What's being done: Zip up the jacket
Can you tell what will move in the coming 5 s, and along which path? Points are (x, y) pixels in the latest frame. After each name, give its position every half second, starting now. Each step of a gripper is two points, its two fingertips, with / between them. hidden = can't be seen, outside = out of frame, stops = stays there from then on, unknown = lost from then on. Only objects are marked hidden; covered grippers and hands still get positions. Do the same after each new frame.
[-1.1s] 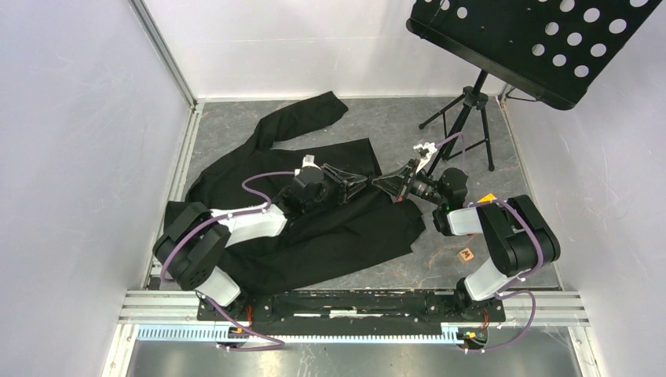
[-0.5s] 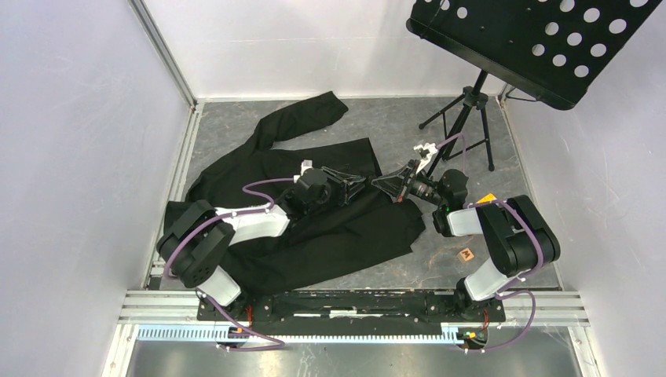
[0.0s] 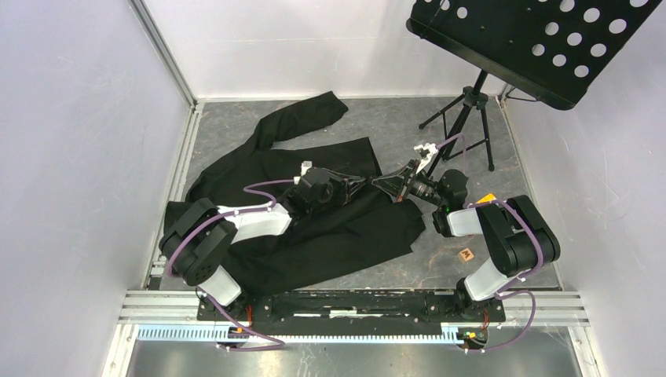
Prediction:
robot's left gripper: (363, 180)/(364, 178) (362, 178)/(362, 178) (360, 188)/(360, 188) (337, 207)/(337, 207) (284, 212)/(284, 212) (228, 219)/(228, 219) (182, 218)/(182, 218) (165, 219)/(166, 218) (181, 212)/(202, 193) (189, 164)/(220, 165) (170, 160)/(204, 176)
robot's right gripper: (373, 180)/(373, 180) (374, 180)/(374, 180) (379, 182)/(379, 182) (381, 178)/(381, 178) (392, 169)/(392, 169) (402, 173)/(402, 173) (405, 177)/(405, 177) (402, 178)/(404, 178) (405, 176)/(431, 174) (427, 140)/(461, 125) (503, 149)/(552, 139)

